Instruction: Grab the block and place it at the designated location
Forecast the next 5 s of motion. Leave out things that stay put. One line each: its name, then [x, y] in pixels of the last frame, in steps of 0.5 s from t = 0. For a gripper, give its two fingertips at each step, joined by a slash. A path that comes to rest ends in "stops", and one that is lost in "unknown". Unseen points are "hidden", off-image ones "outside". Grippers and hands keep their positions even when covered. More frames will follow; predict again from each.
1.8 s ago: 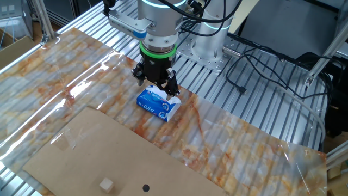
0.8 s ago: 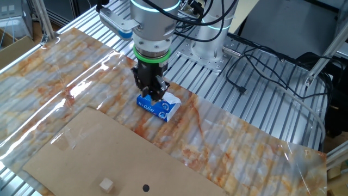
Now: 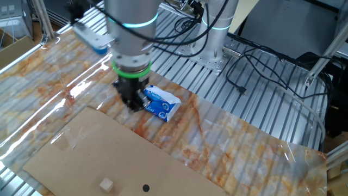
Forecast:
gripper: [131, 114]/[131, 114] [129, 116]/[129, 116] [128, 119]/[128, 119] [128, 118]/[128, 118] [129, 117]/[129, 117] [129, 117]/[129, 117] [127, 119]/[127, 119] [118, 137]/[109, 130] [115, 149]/[100, 137] [109, 159]/[96, 148] [107, 165]/[96, 156]

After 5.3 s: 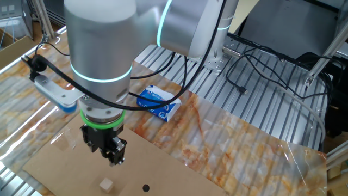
gripper: [110, 163]/[97, 153] [111, 165]/[95, 153] [111, 166]/[95, 154] [111, 164]/[95, 153] [110, 166]/[95, 154] [104, 175]/[87, 163] [97, 181]/[83, 170] [99, 182]/[89, 174] [106, 180]/[95, 171] [106, 179]/[95, 171] [109, 179]/[94, 166]

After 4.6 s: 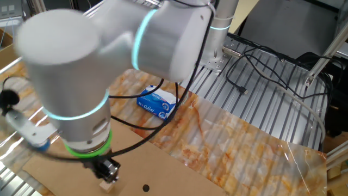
gripper: [106, 179]/[95, 171] [108, 180]/[94, 168] [108, 183]/[92, 169] [109, 179]/[93, 166] [109, 183]/[91, 166] [111, 185]/[88, 164] [115, 182]/[87, 160] [113, 185]/[86, 163] [115, 186]/[88, 163] [114, 191]/[89, 168] [115, 194]/[90, 171]

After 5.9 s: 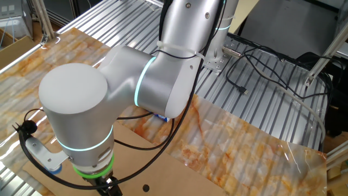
gripper: outside/[90, 177] outside/[92, 180] outside/[93, 179] outside/[93, 178] outside/[92, 179] outside/[93, 179] outside/[91, 177] outside/[91, 178] outside/[95, 177] outside/[96, 181] [109, 192]/[101, 184]

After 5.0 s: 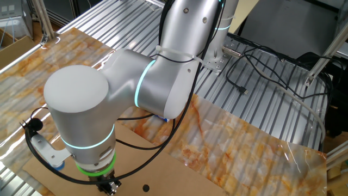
gripper: [109, 192]/[101, 184] [109, 191]/[104, 185] [111, 189]/[105, 184] [112, 189]/[106, 184] [115, 187]/[110, 182] [117, 188]/[112, 182] stops

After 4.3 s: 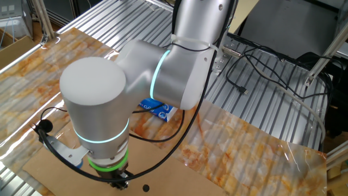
gripper: [118, 186]/[112, 182] [119, 186]/[112, 182] [119, 186]/[112, 182] [119, 186]/[112, 183] [121, 186]/[114, 182] [127, 188]/[119, 184] [138, 188]/[130, 184] [145, 189]/[138, 185] [149, 189]/[142, 184] stops

